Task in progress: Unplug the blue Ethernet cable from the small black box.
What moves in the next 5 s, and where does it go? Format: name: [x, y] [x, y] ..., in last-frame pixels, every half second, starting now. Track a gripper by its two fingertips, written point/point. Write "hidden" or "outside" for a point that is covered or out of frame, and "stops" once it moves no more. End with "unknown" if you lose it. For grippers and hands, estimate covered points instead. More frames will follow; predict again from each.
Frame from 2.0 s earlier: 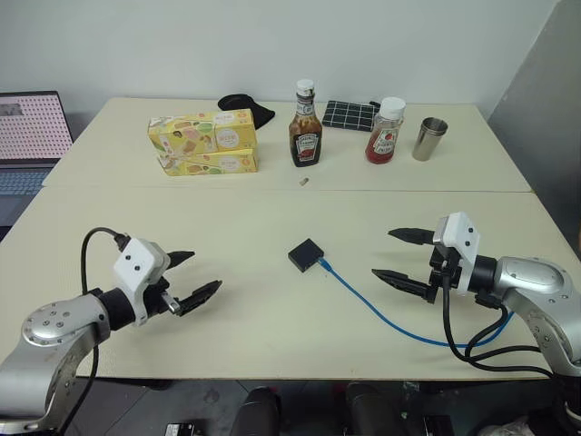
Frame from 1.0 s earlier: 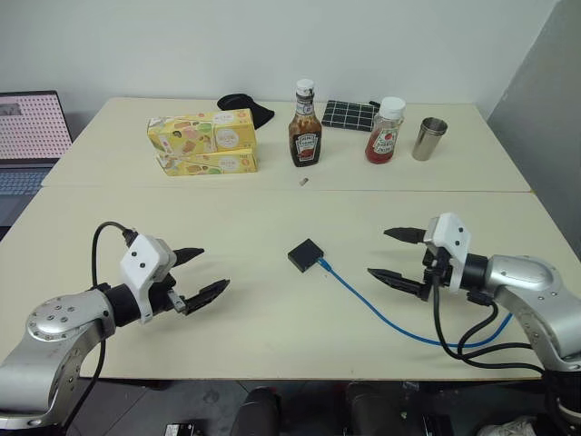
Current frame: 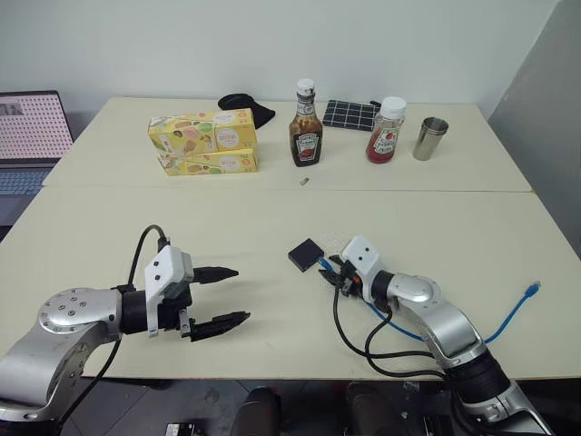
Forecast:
small black box: [306, 254] [306, 245] [275, 261] [270, 261] [272, 264] [277, 273] [278, 278] [277, 277] [279, 279] [281, 286] [282, 292]
blue Ethernet cable: [428, 340] [430, 329] [420, 298] [415, 294] [416, 296] [419, 299] [422, 301] [422, 302] [423, 305] [424, 309] [424, 312]
left gripper: [239, 272]/[251, 313] [241, 263]/[257, 295] [271, 252]/[277, 271] [270, 256]/[274, 269] [271, 259]/[275, 271] [276, 266]/[278, 279] [276, 271]/[278, 285] [275, 271]/[277, 284] [277, 273]/[279, 287] [279, 280]/[280, 294] [280, 286]/[281, 300]
right gripper: [329, 257]/[319, 270] [330, 244]/[327, 251] [299, 243]/[300, 252] [293, 240]/[295, 253] [300, 240]/[302, 263] [308, 246]/[306, 275] [300, 253]/[296, 276] [299, 258]/[296, 278] [298, 264]/[297, 279] [303, 273]/[301, 285] [308, 281]/[305, 291]

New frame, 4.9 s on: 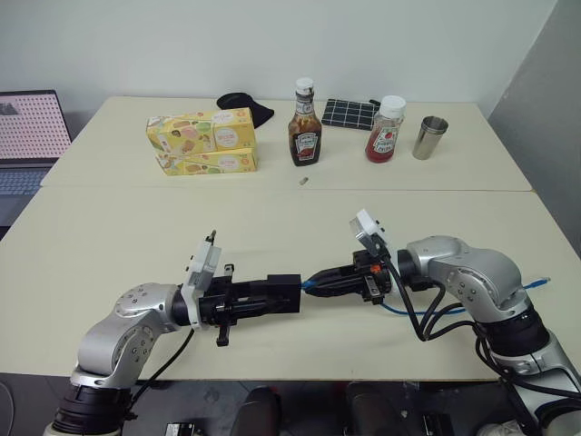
small black box: [283, 293] [277, 287] [273, 282] [277, 284] [276, 288] [277, 289] [277, 292] [272, 293] [260, 276] [218, 233] [193, 219]
blue Ethernet cable: [425, 312] [421, 311] [418, 310] [418, 311] [418, 312] [420, 312] [421, 316] [426, 321] [441, 311] [445, 309] [446, 309]
left gripper: [281, 287]/[282, 302] [275, 281]/[277, 295] [271, 275]/[274, 290] [275, 278]/[277, 293] [274, 282]/[276, 296] [275, 283]/[277, 297] [275, 285]/[277, 300] [271, 287]/[273, 301] [258, 270]/[262, 284] [215, 229]/[224, 239] [189, 216]/[206, 221]
right gripper: [306, 282]/[304, 292] [314, 277]/[311, 290] [317, 272]/[314, 299] [303, 269]/[300, 292] [295, 271]/[291, 293] [296, 275]/[293, 292] [300, 280]/[298, 289] [317, 274]/[315, 282] [354, 227]/[351, 234] [344, 214]/[334, 236] [319, 217]/[306, 250]

